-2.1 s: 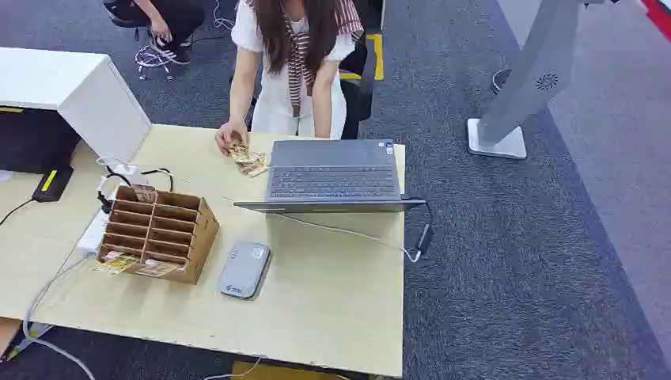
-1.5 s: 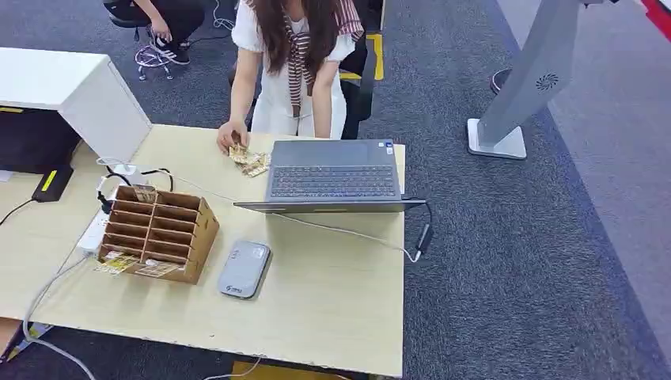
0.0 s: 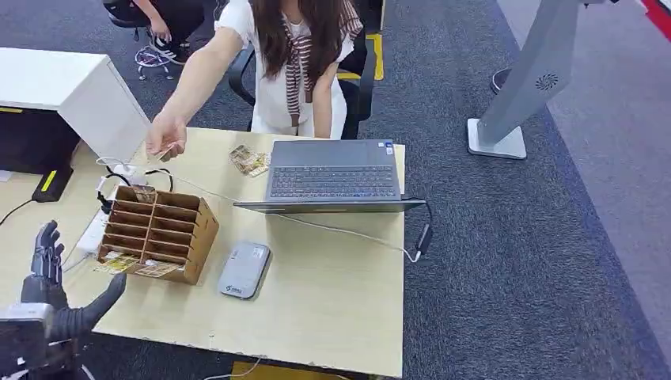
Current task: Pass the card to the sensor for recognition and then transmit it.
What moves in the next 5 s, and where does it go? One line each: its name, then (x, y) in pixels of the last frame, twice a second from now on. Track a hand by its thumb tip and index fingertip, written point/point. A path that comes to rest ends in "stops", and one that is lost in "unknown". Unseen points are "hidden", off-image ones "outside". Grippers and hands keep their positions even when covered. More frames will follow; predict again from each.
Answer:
yellow patterned card: (166, 151) (158, 198) (153, 196) (148, 180) (143, 165) (143, 162) (178, 198) (212, 229) (225, 247) (226, 254) (222, 235)
robot hand: (123, 275)/(53, 223) (148, 233)/(92, 172) (152, 209)/(109, 151) (150, 189)/(121, 138) (146, 171)/(132, 133) (141, 168)/(142, 158) (177, 202)/(177, 192) (214, 233)/(212, 222) (226, 250)/(228, 237) (227, 256)/(230, 245) (225, 238)/(228, 228)
seated woman's hand: (172, 145)/(165, 157) (163, 185)/(171, 187) (156, 182)/(167, 182) (150, 168)/(160, 168) (144, 156)/(154, 160) (152, 156)/(159, 169) (196, 152)/(192, 158) stops

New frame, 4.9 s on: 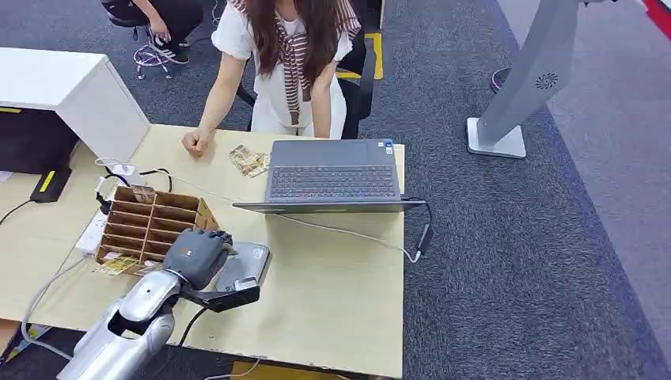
yellow patterned card: (222, 248) (211, 180) (171, 109) (175, 115) (221, 143) (240, 155) stops
robot hand: (225, 251)/(229, 240) (212, 183)/(214, 173) (168, 115)/(167, 101) (164, 139)/(159, 105) (164, 220)/(146, 173) (153, 269)/(137, 214) (137, 298)/(129, 236) (141, 296)/(136, 233) (148, 294)/(143, 231) (155, 293)/(147, 233) (160, 291)/(148, 234)
seated woman's hand: (199, 149)/(195, 155) (194, 139)/(193, 149) (167, 107)/(173, 124) (166, 111)/(172, 121) (214, 134)/(210, 142) (231, 143)/(224, 150) stops

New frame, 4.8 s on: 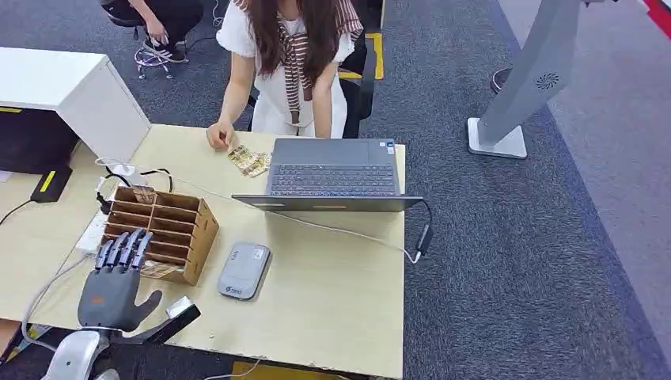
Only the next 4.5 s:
yellow patterned card: (157, 269) (157, 269) (157, 269) (158, 266) (153, 256) (126, 204) (101, 123) (139, 106) (153, 111) (179, 114)
robot hand: (159, 292)/(149, 234) (160, 291)/(148, 234) (153, 279)/(149, 257) (148, 272)/(145, 257) (138, 259)/(135, 250) (104, 212)/(103, 201) (84, 127)/(85, 116) (130, 108)/(130, 98) (142, 111)/(142, 101) (155, 129)/(138, 78)
seated woman's hand: (229, 143)/(220, 147) (229, 143)/(220, 147) (229, 143)/(220, 147) (229, 143)/(220, 147) (226, 141)/(218, 146) (195, 127)/(189, 142) (121, 99)/(116, 132) (130, 99)/(138, 115) (143, 103)/(151, 122) (166, 113)/(170, 123)

